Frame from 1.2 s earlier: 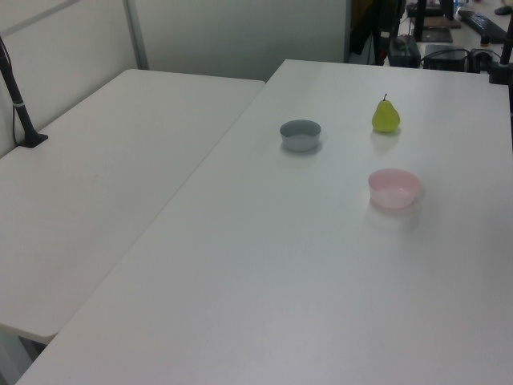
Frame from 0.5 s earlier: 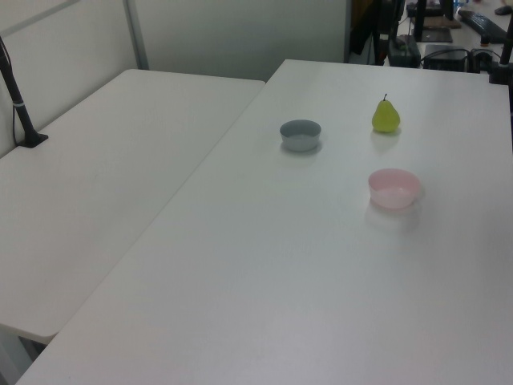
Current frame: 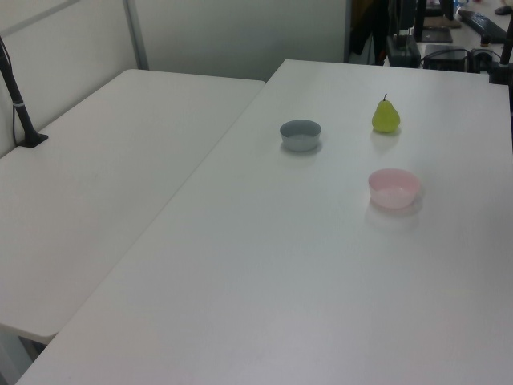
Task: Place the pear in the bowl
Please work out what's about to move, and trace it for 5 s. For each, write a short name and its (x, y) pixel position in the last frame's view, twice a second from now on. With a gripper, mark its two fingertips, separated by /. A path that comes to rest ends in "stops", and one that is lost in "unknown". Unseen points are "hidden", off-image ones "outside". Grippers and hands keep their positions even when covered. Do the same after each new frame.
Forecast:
green pear: (386, 118) (386, 118) (386, 118) (386, 118) (385, 118) (387, 103) (390, 69) (391, 53) (401, 73) (401, 114) (390, 156)
gripper: (393, 34)/(400, 46) (401, 24)/(403, 39) (402, 50)/(402, 64) (396, 85)/(394, 99) (389, 109)/(388, 120) (389, 101)/(387, 110) (395, 60)/(393, 67) (391, 43)/(389, 49) (405, 63)/(405, 69) (407, 113)/(409, 121) (392, 148)/(393, 158)

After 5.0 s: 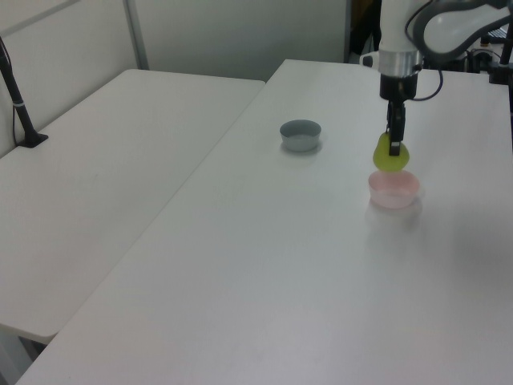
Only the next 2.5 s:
green pear: (390, 154) (390, 174) (393, 179) (398, 182) stops
gripper: (393, 145)/(395, 154) (391, 166)/(392, 176) (391, 165)/(393, 178) (390, 113)/(389, 126) (404, 44)/(398, 55) (387, 42)/(384, 55)

